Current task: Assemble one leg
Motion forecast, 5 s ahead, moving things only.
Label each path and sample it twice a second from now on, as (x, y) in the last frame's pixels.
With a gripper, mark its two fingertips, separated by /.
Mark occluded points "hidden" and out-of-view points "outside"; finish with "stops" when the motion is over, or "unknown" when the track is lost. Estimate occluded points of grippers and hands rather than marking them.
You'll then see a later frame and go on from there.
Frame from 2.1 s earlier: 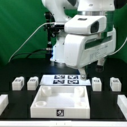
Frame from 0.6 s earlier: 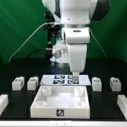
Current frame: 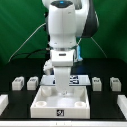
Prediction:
white square tabletop: (61, 102) (61, 102) (62, 102) (76, 105) (94, 109) (96, 110) stops
robot gripper: (64, 96)/(64, 86) (64, 92)/(64, 89) (64, 91)/(64, 90) (76, 94)/(76, 92) (91, 99)/(91, 97) (92, 100)/(92, 97) (93, 105)/(91, 93) (92, 103)/(90, 92) (93, 99)/(94, 89) (102, 87)/(118, 79) (105, 84)/(126, 80)

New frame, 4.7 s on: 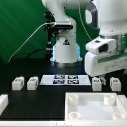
white table leg with markers: (116, 84) (116, 84) (116, 84) (116, 84) (117, 84) (118, 84) (119, 84) (119, 82) (119, 70) (111, 68) (104, 70)
robot gripper: (104, 84)/(125, 77) (106, 84)/(126, 82) (106, 83)/(126, 82) (107, 83)/(126, 83) (109, 83)/(126, 83) (112, 84)/(124, 84) (113, 85)/(123, 84) (114, 82)/(124, 81) (113, 71)/(124, 70) (104, 68)/(117, 67) (97, 69)/(111, 68)

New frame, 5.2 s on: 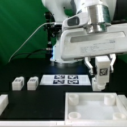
white table leg with markers: (102, 72) (117, 81) (121, 81) (119, 91) (120, 100) (121, 102) stops
robot gripper: (95, 71)/(110, 70) (109, 80)/(124, 79) (113, 81)/(126, 79) (111, 91)/(126, 89) (113, 99)/(126, 97) (112, 101)/(126, 100) (109, 103)/(126, 100) (105, 104)/(126, 100) (105, 104)/(126, 100) (105, 92)/(126, 89) (104, 95)/(126, 91)

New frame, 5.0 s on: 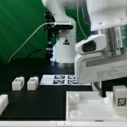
white table leg with markers: (121, 102) (121, 102) (121, 102) (121, 102) (122, 103) (122, 103) (122, 103) (120, 103) (121, 104) (121, 104) (122, 105)
robot gripper: (104, 95)/(126, 91) (107, 94)/(126, 93) (110, 94)/(126, 94) (113, 92)/(126, 96) (118, 92)/(126, 100) (111, 93)/(126, 104) (106, 97)/(126, 100) (111, 97)/(126, 95) (111, 96)/(126, 98) (111, 95)/(126, 102) (110, 94)/(126, 105)

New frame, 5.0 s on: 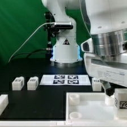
robot gripper: (110, 94)/(126, 105) (108, 97)/(126, 99) (109, 97)/(126, 98) (114, 95)/(126, 101) (113, 96)/(126, 101) (110, 98)/(126, 101) (107, 99)/(126, 101) (112, 100)/(126, 101) (115, 96)/(126, 103) (119, 97)/(124, 108) (115, 95)/(126, 109)

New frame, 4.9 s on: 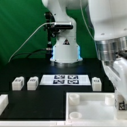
white table leg with markers: (122, 106) (122, 106) (121, 106) (121, 106) (120, 106) (118, 106) (119, 106) (120, 106) (120, 106) (120, 106) (122, 106)
robot gripper: (116, 95)/(126, 109) (111, 96)/(126, 106) (111, 97)/(126, 104) (112, 98)/(126, 101) (112, 98)/(126, 99) (110, 98)/(126, 100) (111, 97)/(126, 101) (110, 96)/(126, 104) (108, 96)/(126, 105) (112, 96)/(126, 102) (118, 96)/(126, 104)

